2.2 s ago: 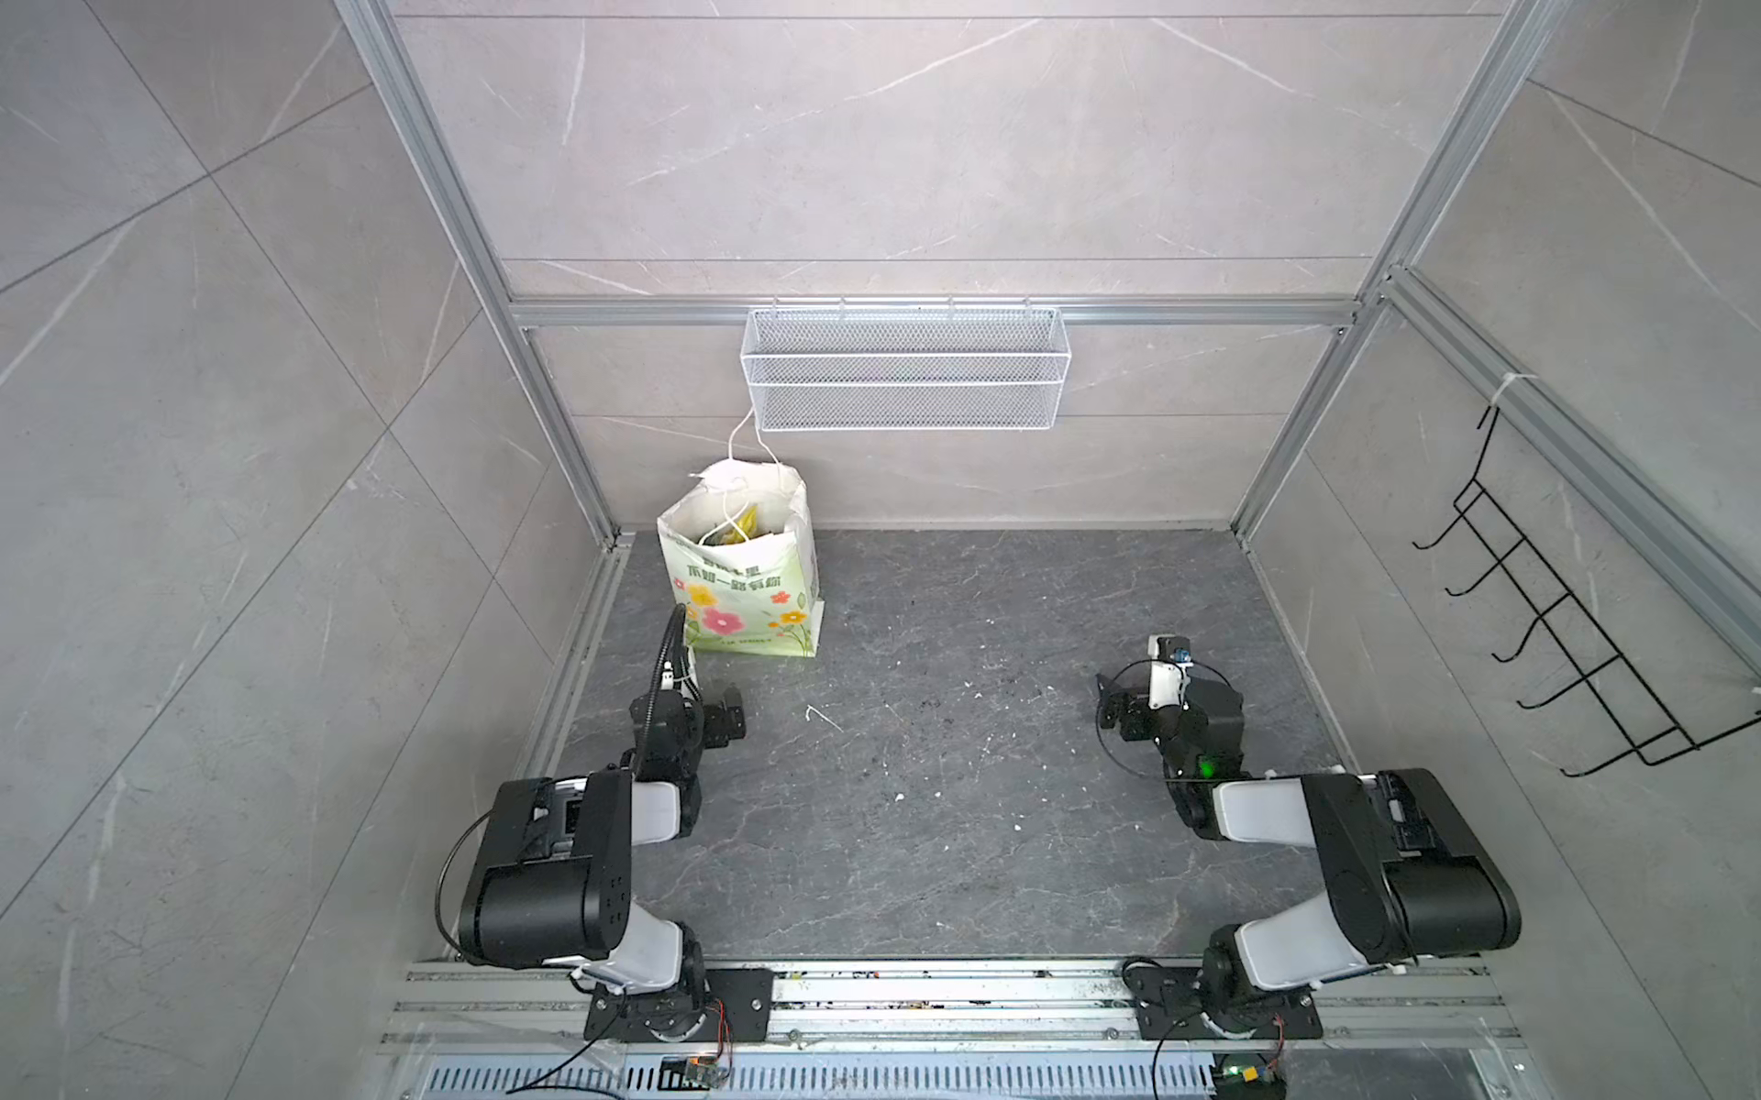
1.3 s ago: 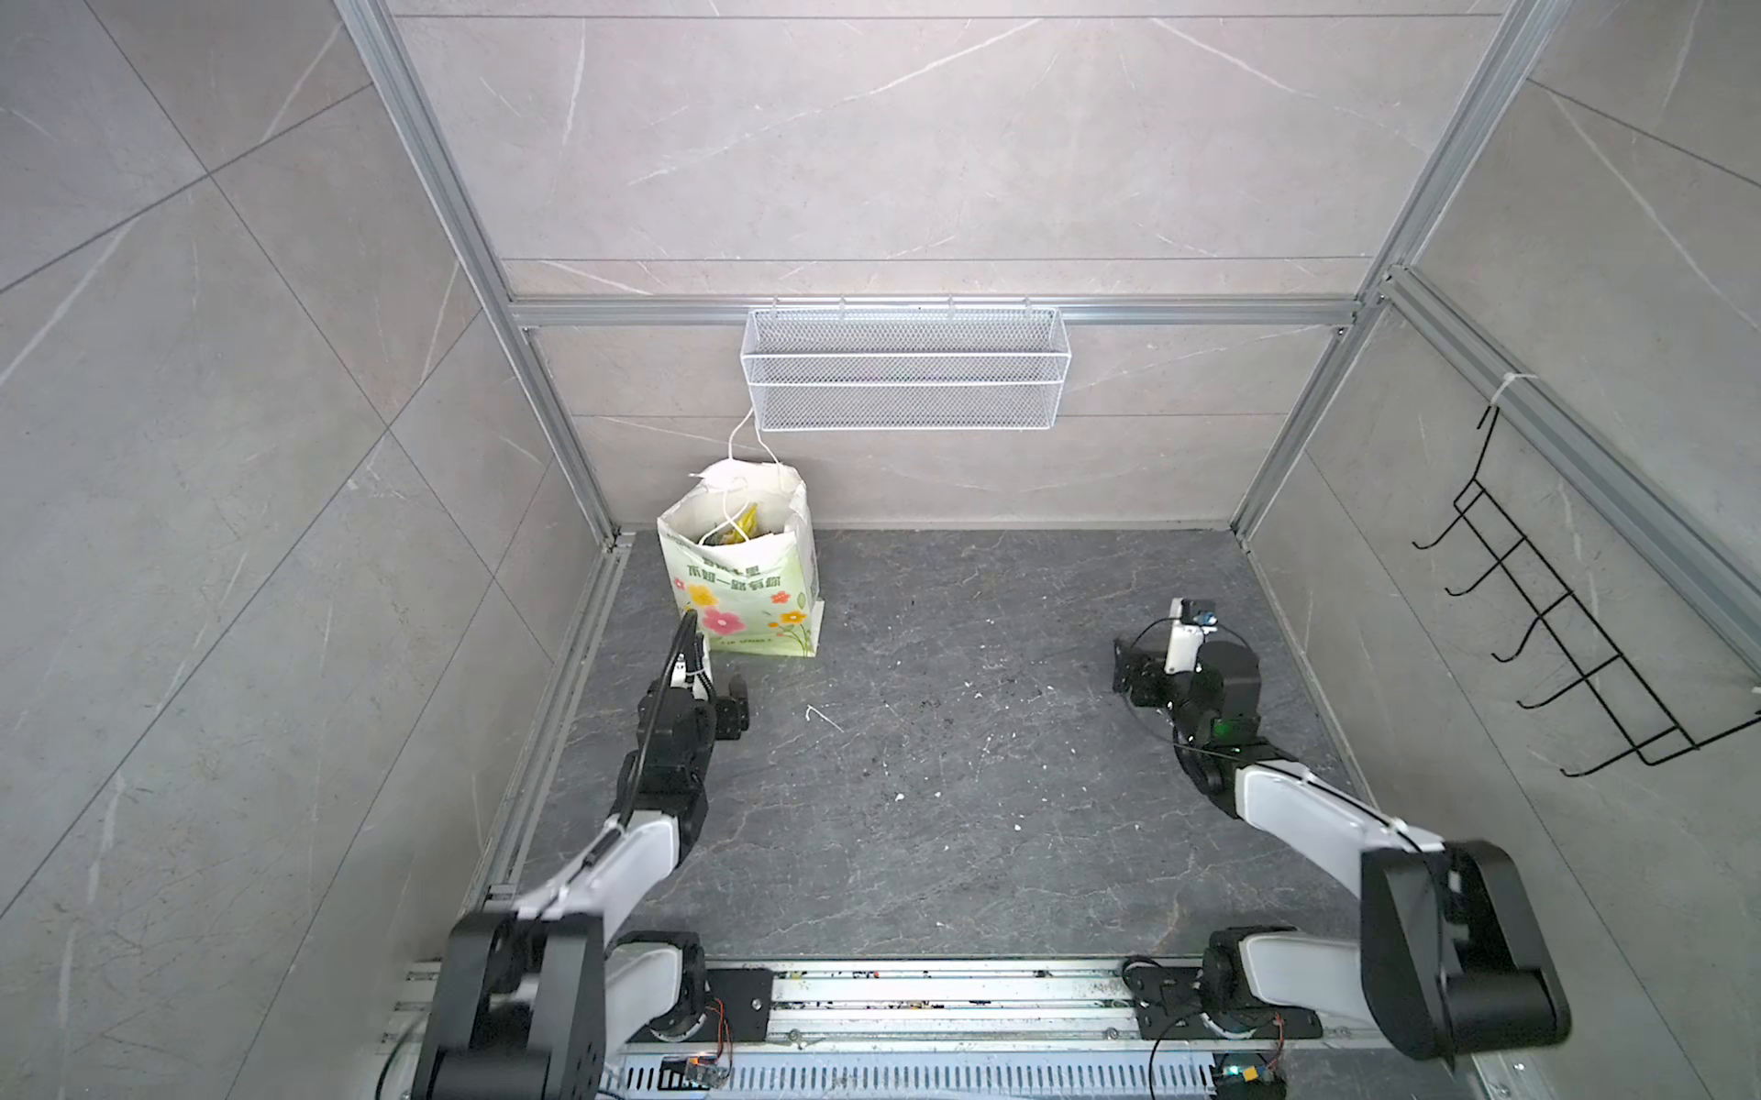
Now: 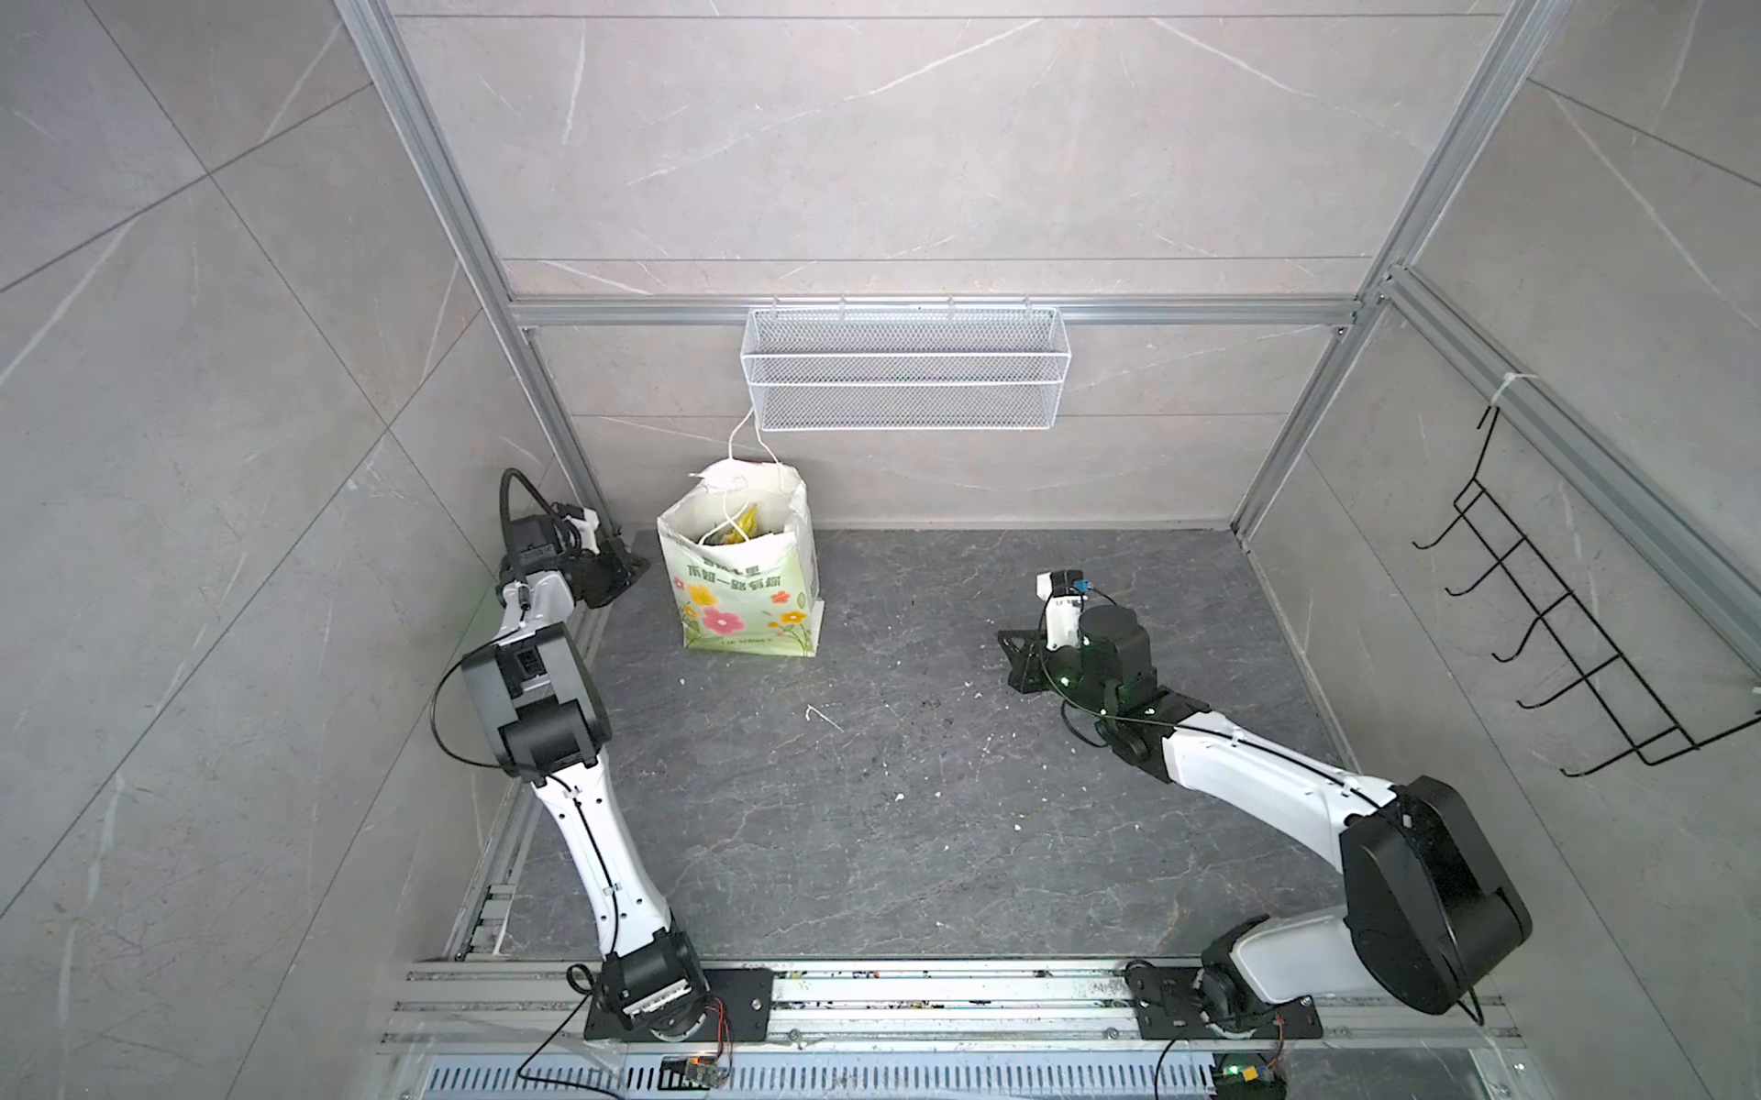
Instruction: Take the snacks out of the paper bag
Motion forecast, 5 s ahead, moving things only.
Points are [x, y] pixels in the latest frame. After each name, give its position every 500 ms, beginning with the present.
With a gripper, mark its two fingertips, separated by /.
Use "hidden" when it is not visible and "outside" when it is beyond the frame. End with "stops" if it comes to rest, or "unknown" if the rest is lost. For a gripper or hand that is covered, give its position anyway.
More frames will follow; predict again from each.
floral paper bag: [743, 561] [743, 561] [752, 565] [784, 577] [823, 589] [868, 593] [931, 596] [959, 597] stops
yellow snack packet: [738, 539] [738, 539] [748, 543] [780, 557] [818, 570] [861, 576] [918, 580] [943, 580] stops
robot's left gripper: [651, 555]/[651, 555] [706, 567]/[706, 567] [718, 580]/[718, 580] [749, 595]/[749, 595] [777, 612]/[777, 612] [812, 642]/[812, 642] [863, 643]/[863, 643] [892, 625]/[892, 625] [900, 606]/[900, 606] [857, 627]/[858, 627] [840, 670]/[840, 670]
robot's right gripper: [1000, 635]/[1001, 635] [990, 627]/[992, 627] [990, 624]/[994, 624] [990, 616]/[997, 616] [981, 601]/[1030, 601] [1024, 590]/[1065, 601] [1067, 576]/[1107, 594] [1072, 575]/[1113, 591] [1069, 561]/[1106, 576] [1078, 566]/[1095, 575] [1036, 621]/[1047, 628]

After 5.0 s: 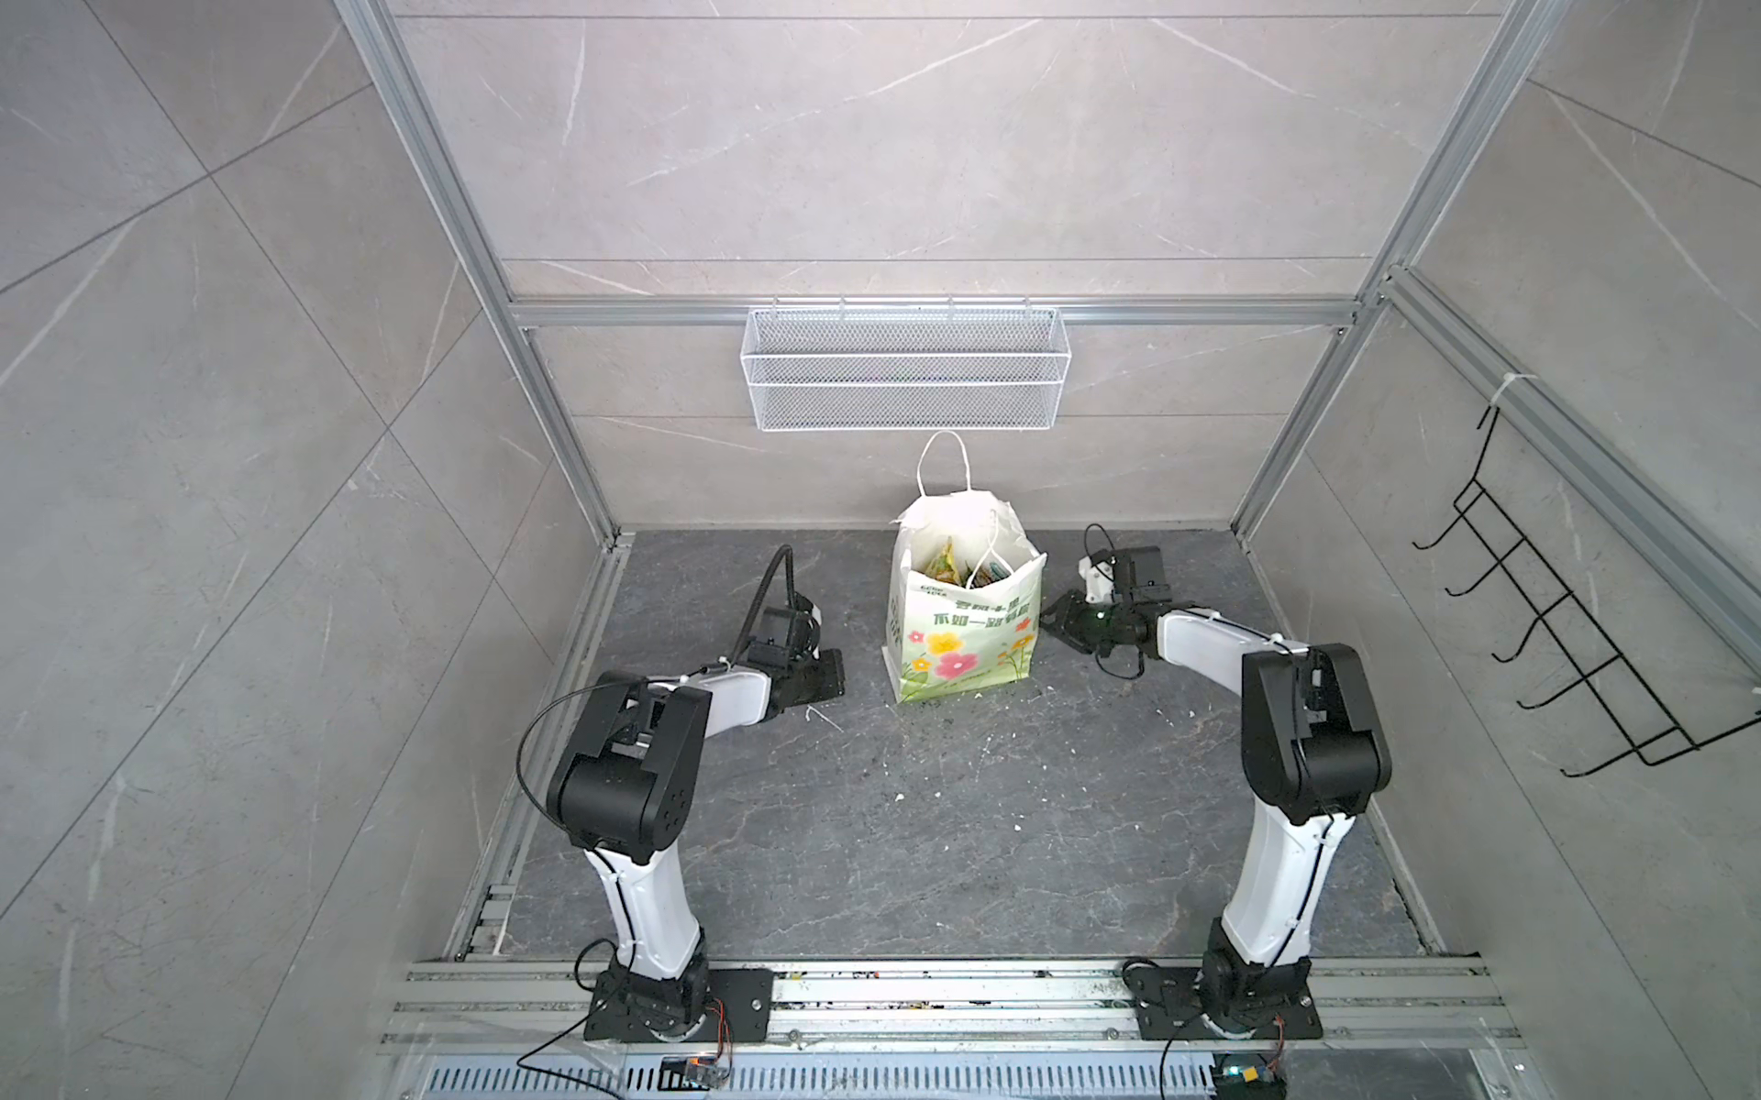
floral paper bag: [963, 597] [963, 597] [963, 597] [956, 599] [947, 603] [942, 606] [943, 607] [948, 616] [956, 639] [962, 670] [969, 705]
yellow snack packet: [947, 580] [947, 580] [947, 580] [940, 584] [930, 588] [925, 592] [926, 595] [930, 608] [936, 638] [940, 670] [947, 699]
green Fox's candy packet: hidden hidden hidden hidden hidden hidden hidden hidden [970, 641] [976, 670] [980, 692]
robot's left gripper: [840, 670]/[840, 670] [802, 571]/[828, 568] [851, 477]/[882, 484] [871, 500]/[905, 509] [884, 484]/[916, 498] [907, 491]/[927, 507] [926, 517]/[927, 518] [930, 533]/[930, 534] [942, 575]/[942, 575] [944, 615]/[944, 616] [949, 657]/[949, 657]
robot's right gripper: [1036, 621]/[1047, 628] [1024, 654]/[1035, 661] [1061, 622]/[1073, 629] [1031, 601]/[1038, 605] [1003, 625]/[1010, 628] [1001, 614]/[1010, 617] [1030, 584]/[1040, 587] [1035, 673]/[1047, 677] [989, 716]/[999, 721] [986, 740]/[997, 745] [1039, 766]/[1059, 769]

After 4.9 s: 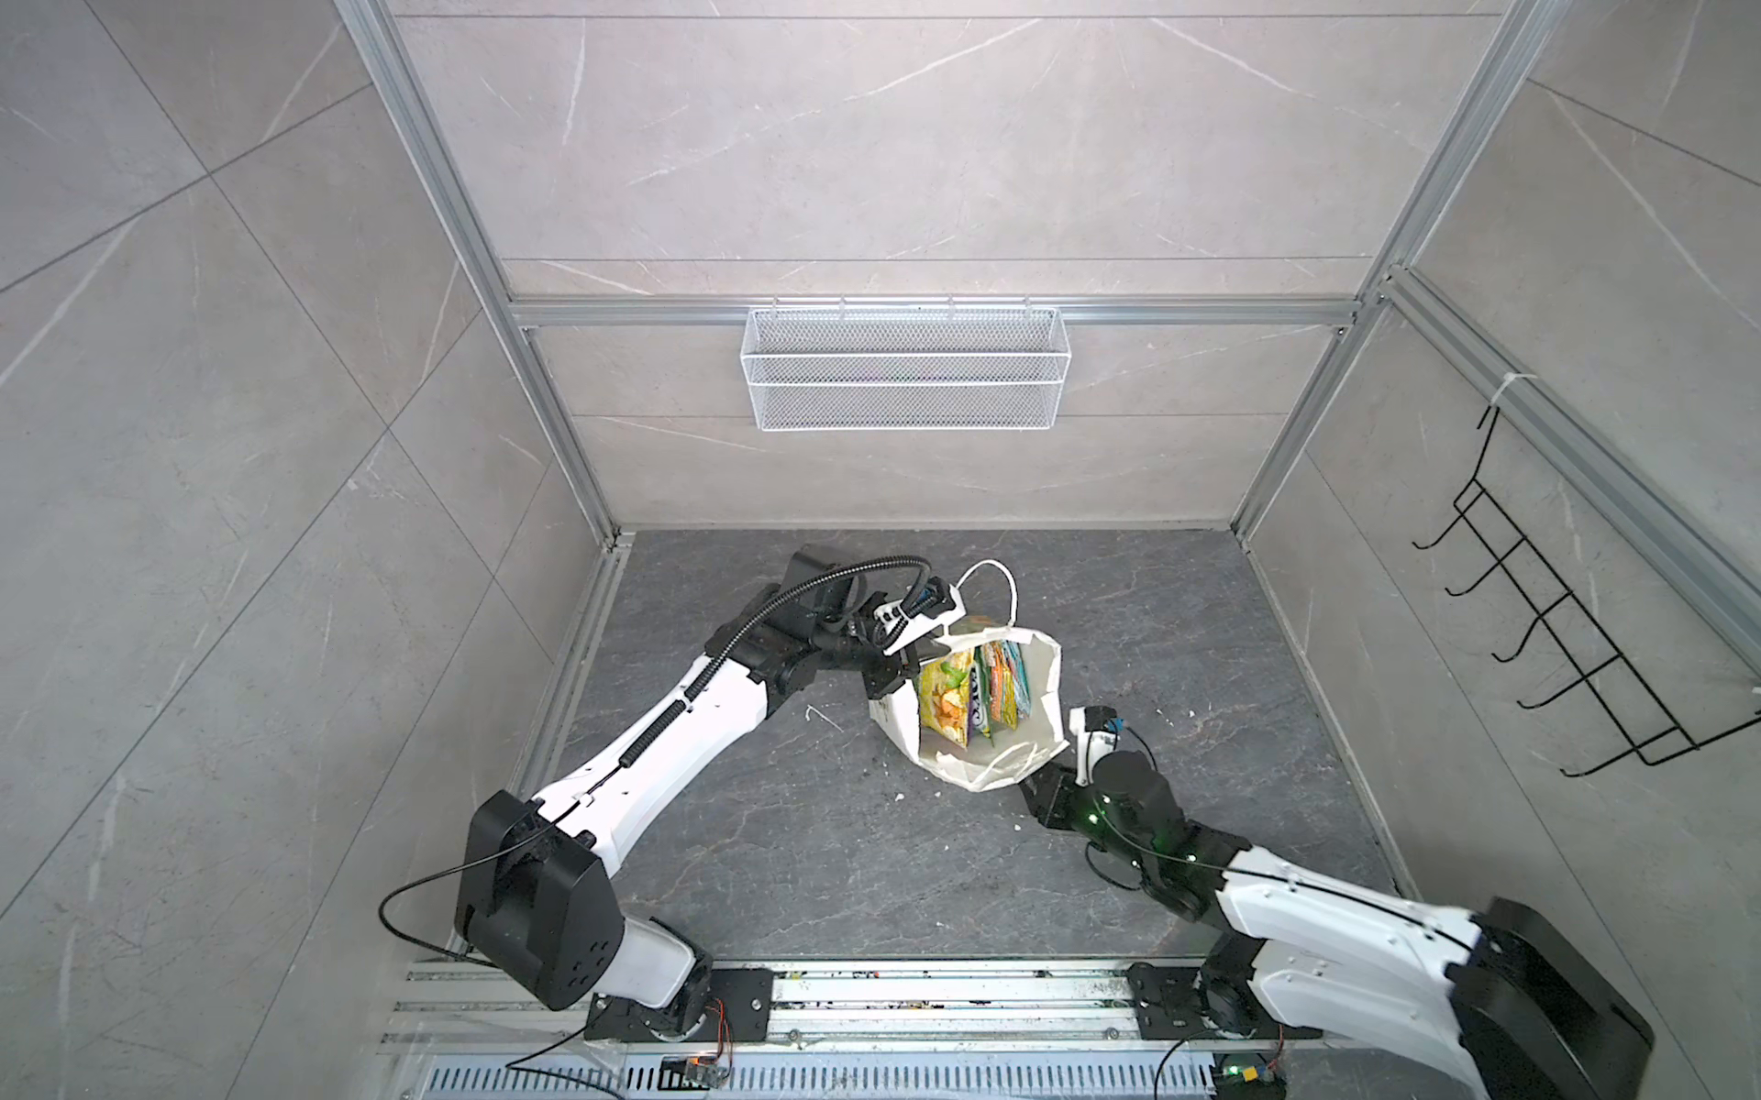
yellow snack packet: [947, 696] [947, 707] [947, 709] [947, 709] [944, 709] [944, 707] [951, 712] [965, 711] [989, 698] [1063, 668] [1152, 630]
robot's right gripper: [1014, 769]/[1032, 772] [1131, 728]/[1162, 728] [983, 713]/[1006, 707] [950, 702]/[973, 700] [949, 694]/[967, 694] [955, 692]/[958, 692] [961, 705]/[962, 705] [989, 705]/[990, 704] [1018, 687]/[1019, 686] [1112, 652]/[1113, 651] [1207, 623]/[1208, 622]

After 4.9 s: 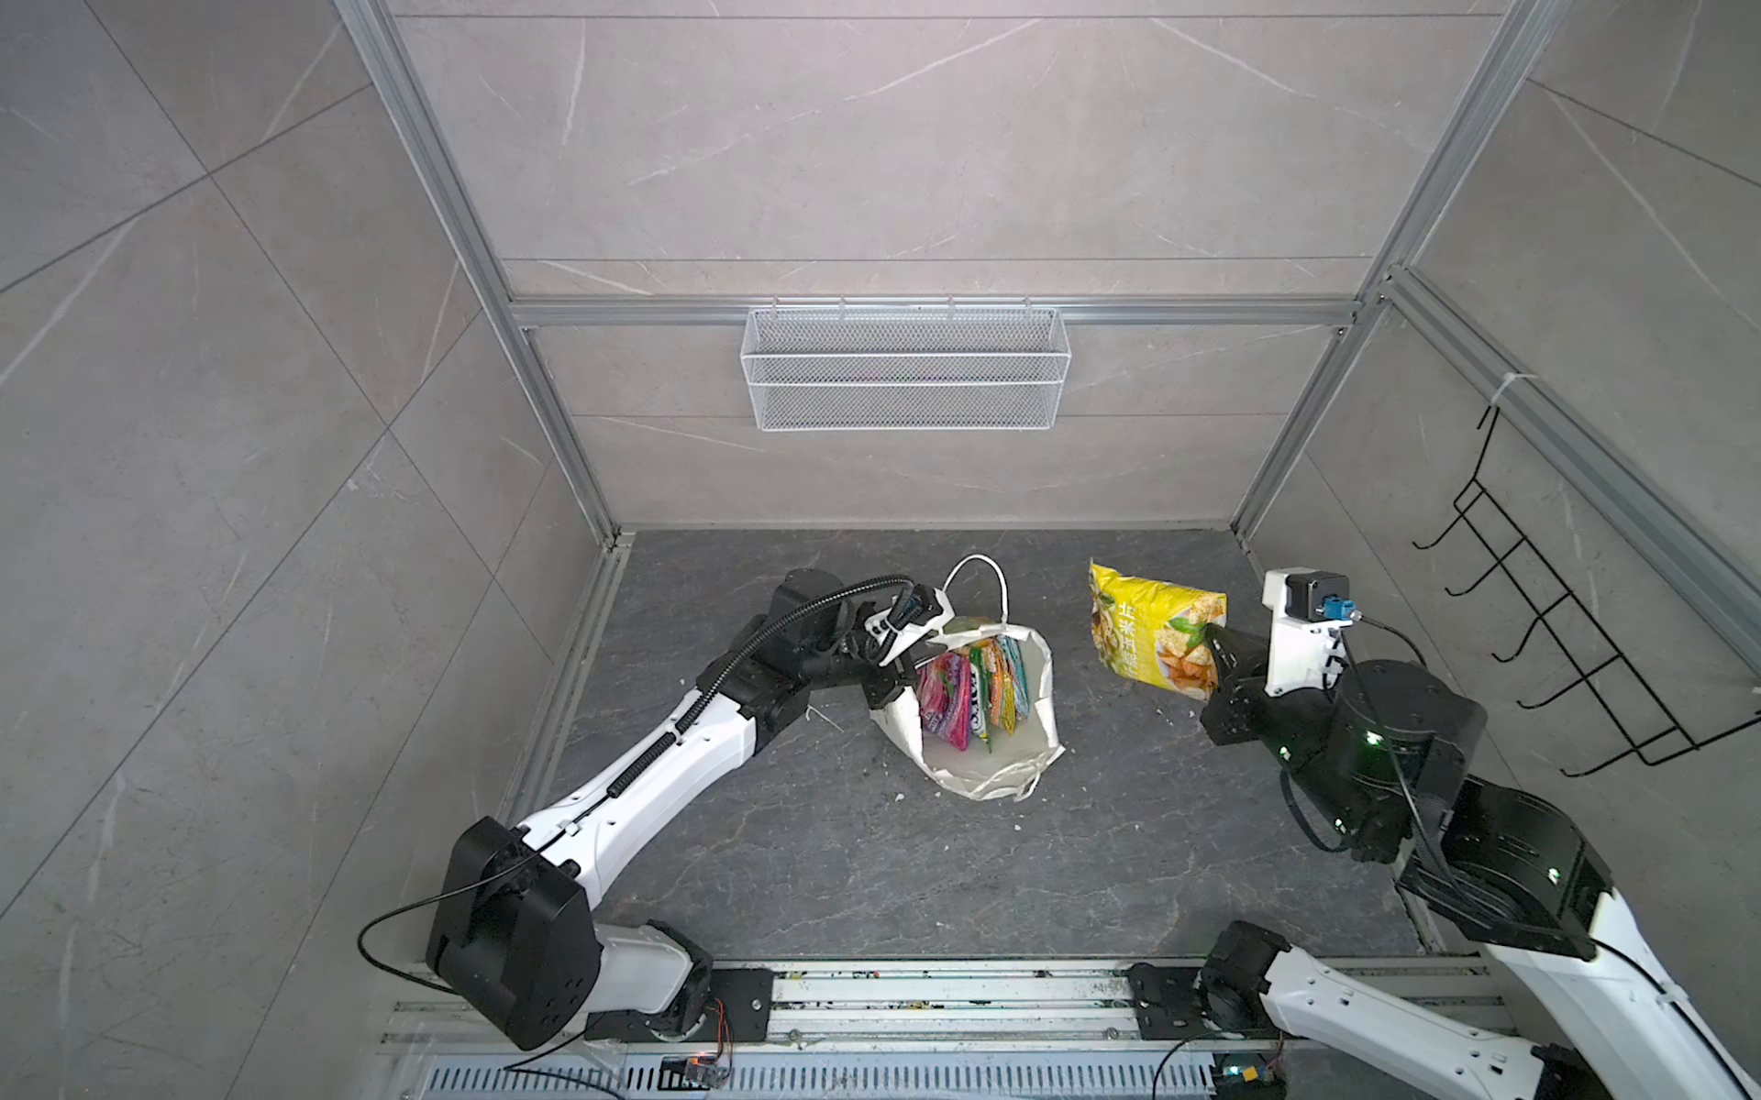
yellow snack packet: [1158, 632] [1113, 617] [1102, 622] [1160, 646] [1189, 638] stops
robot's right gripper: [1206, 628]/[1208, 627] [1150, 612]/[1151, 613] [1127, 608]/[1127, 609] [1196, 654]/[1197, 655] [1226, 657]/[1226, 658] [1204, 656]/[1204, 676] [1223, 635]/[1226, 662] [1047, 627]/[1059, 627] [955, 696]/[972, 693] [914, 700]/[938, 699] [895, 698]/[924, 697]

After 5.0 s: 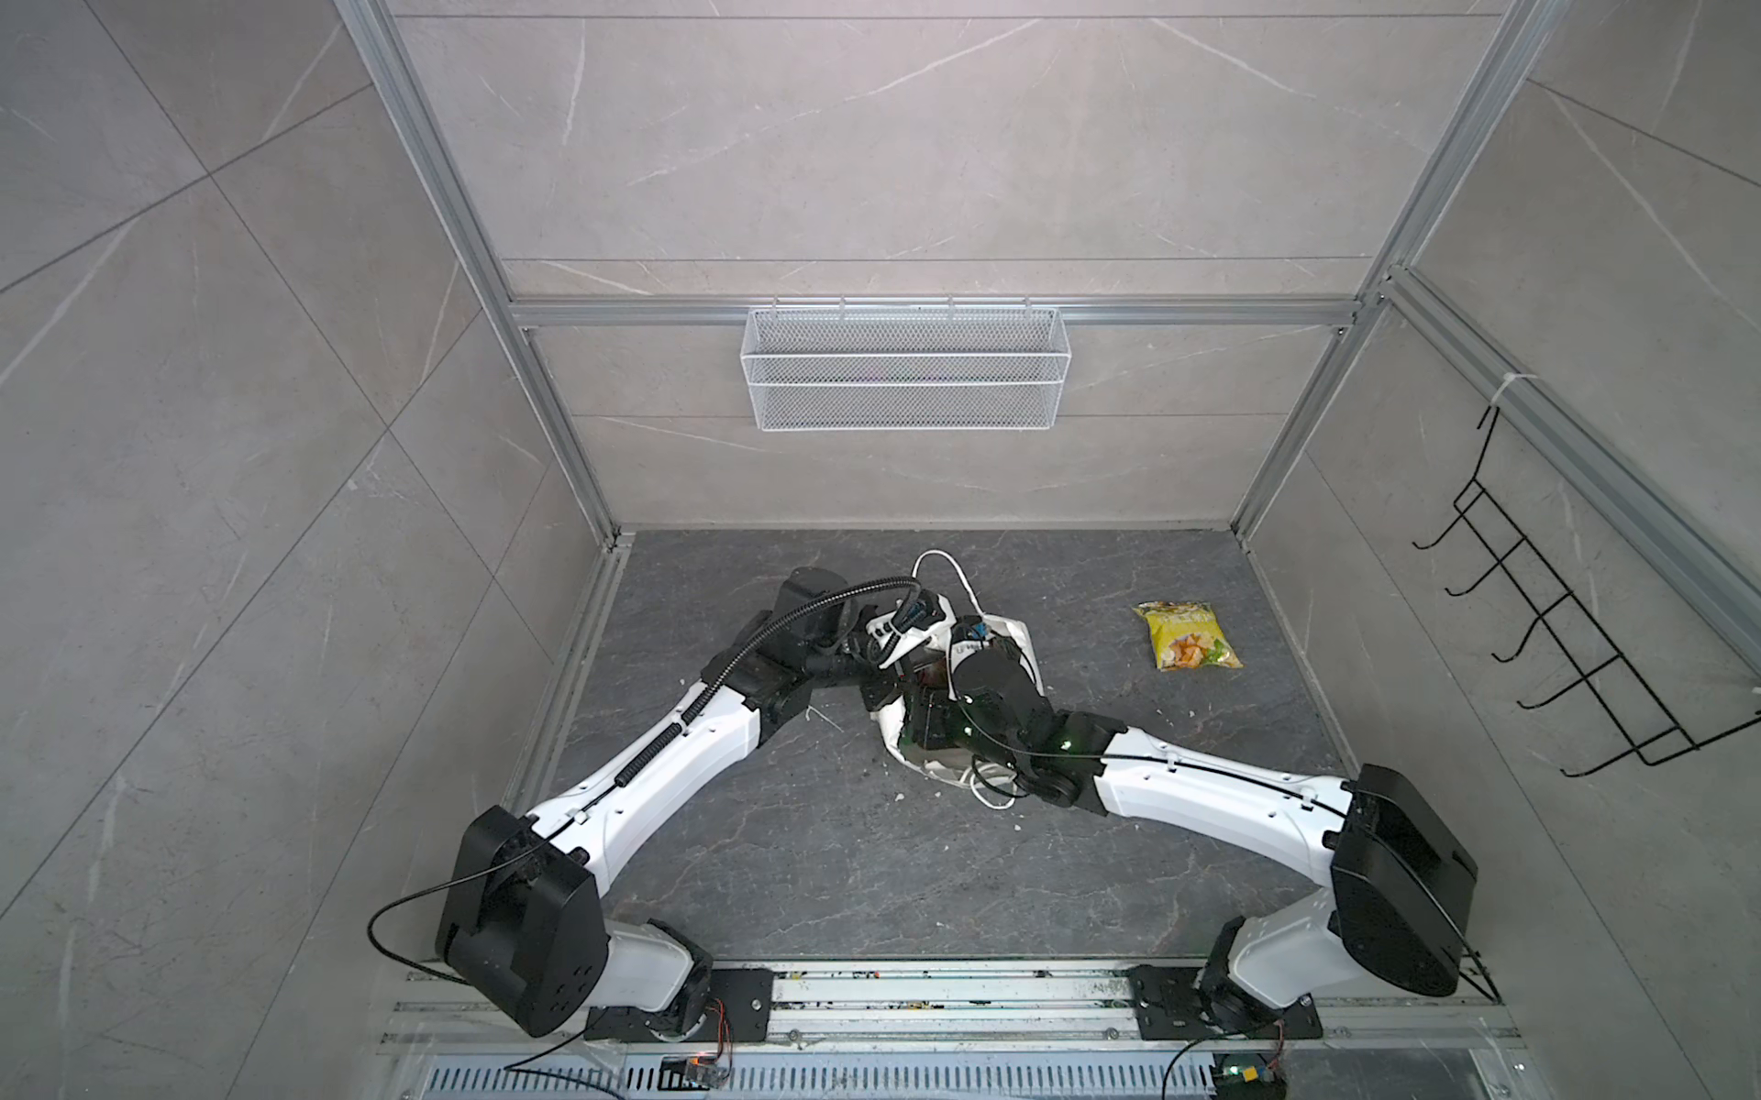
green Fox's candy packet: hidden hidden hidden hidden hidden hidden [937, 701] [959, 704] [996, 690] [1029, 646] [1117, 616]
robot's right gripper: [895, 698]/[924, 697] [923, 700]/[930, 700] [920, 703]/[942, 703] [896, 691]/[924, 691] [909, 681]/[914, 681] [920, 690]/[922, 690] [936, 693]/[937, 693] [965, 708]/[966, 707] [1002, 697]/[1003, 697] [1051, 636]/[1052, 635] [1152, 605]/[1153, 605]

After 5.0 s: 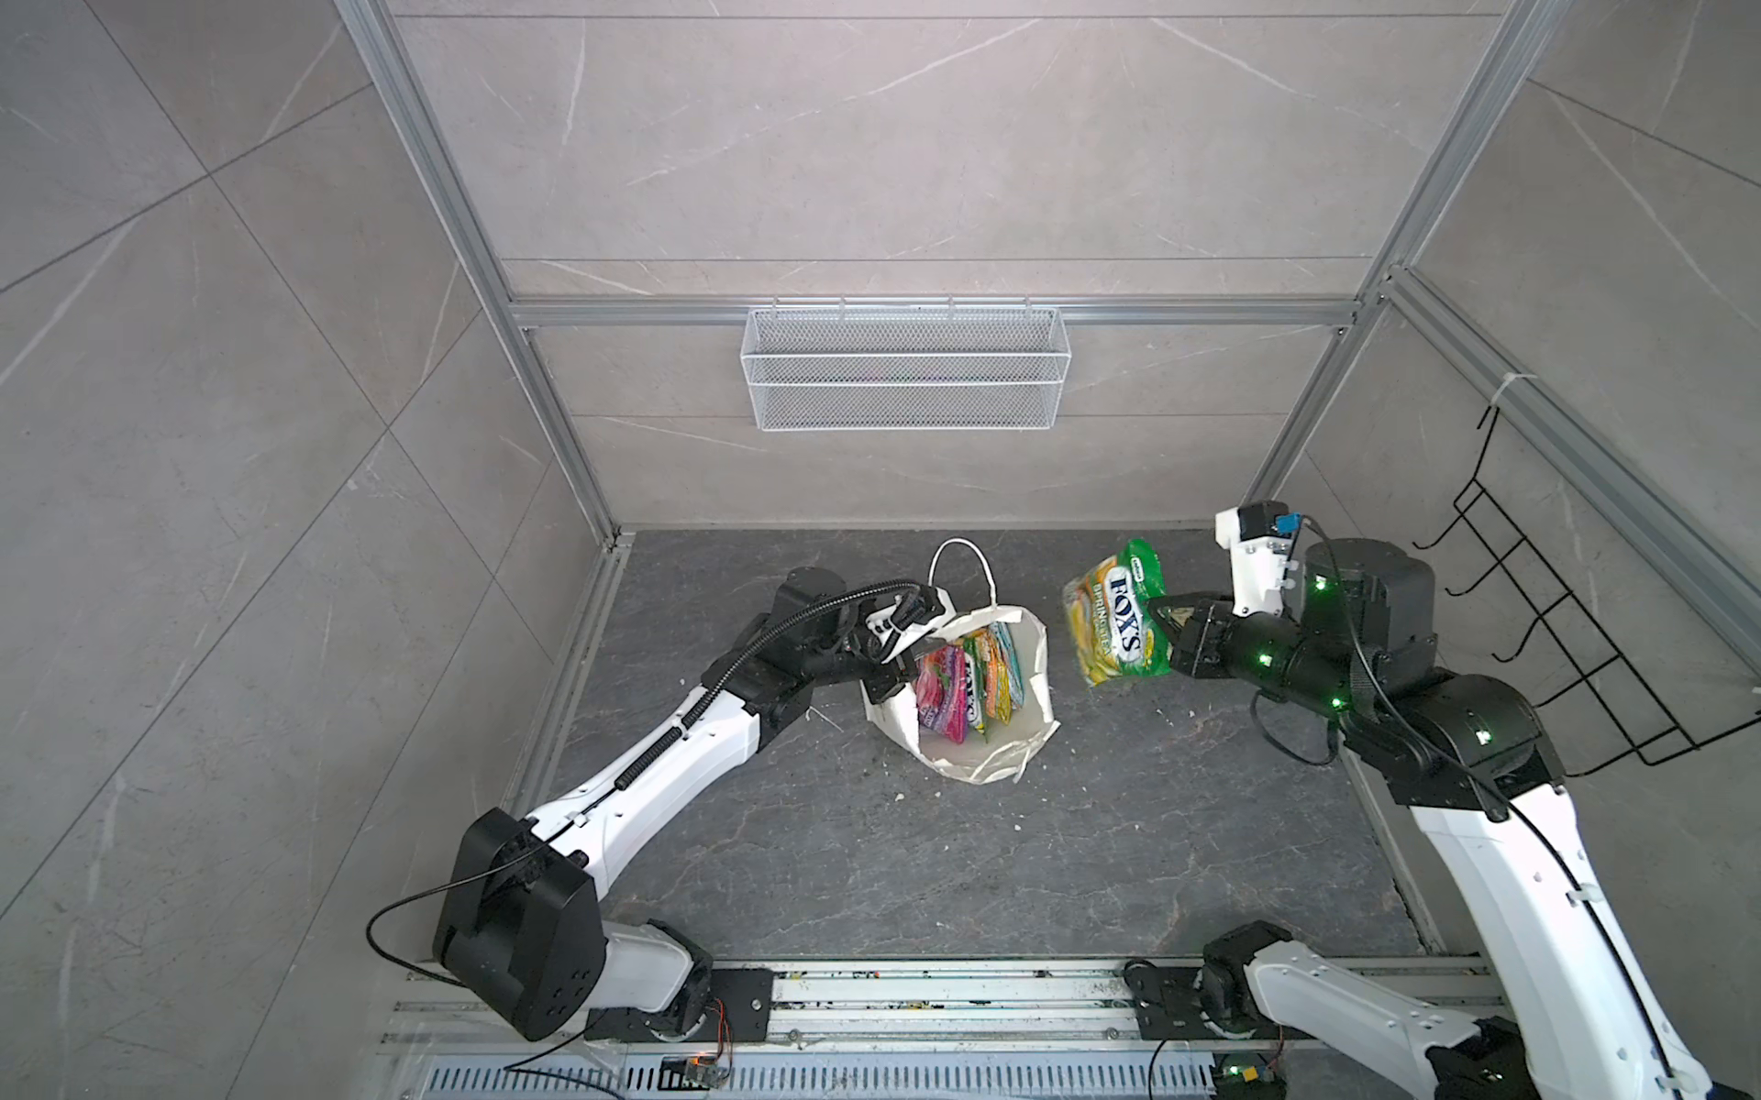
green Fox's candy packet: [1117, 616] [1114, 613] [1061, 631] [1068, 636] [1086, 640] [1095, 641] [1095, 636] [1095, 635] [1084, 641] [1074, 642] [1068, 641]
robot's right gripper: [1152, 605]/[1153, 605] [1136, 603]/[1137, 603] [1057, 614]/[1058, 615] [1070, 617]/[1071, 617] [1089, 617]/[1090, 618] [1103, 615]/[1104, 615] [1104, 611]/[1105, 611] [1108, 609]/[1108, 609] [1121, 610]/[1122, 610] [1051, 610]/[1052, 610] [1105, 621]/[1105, 621]

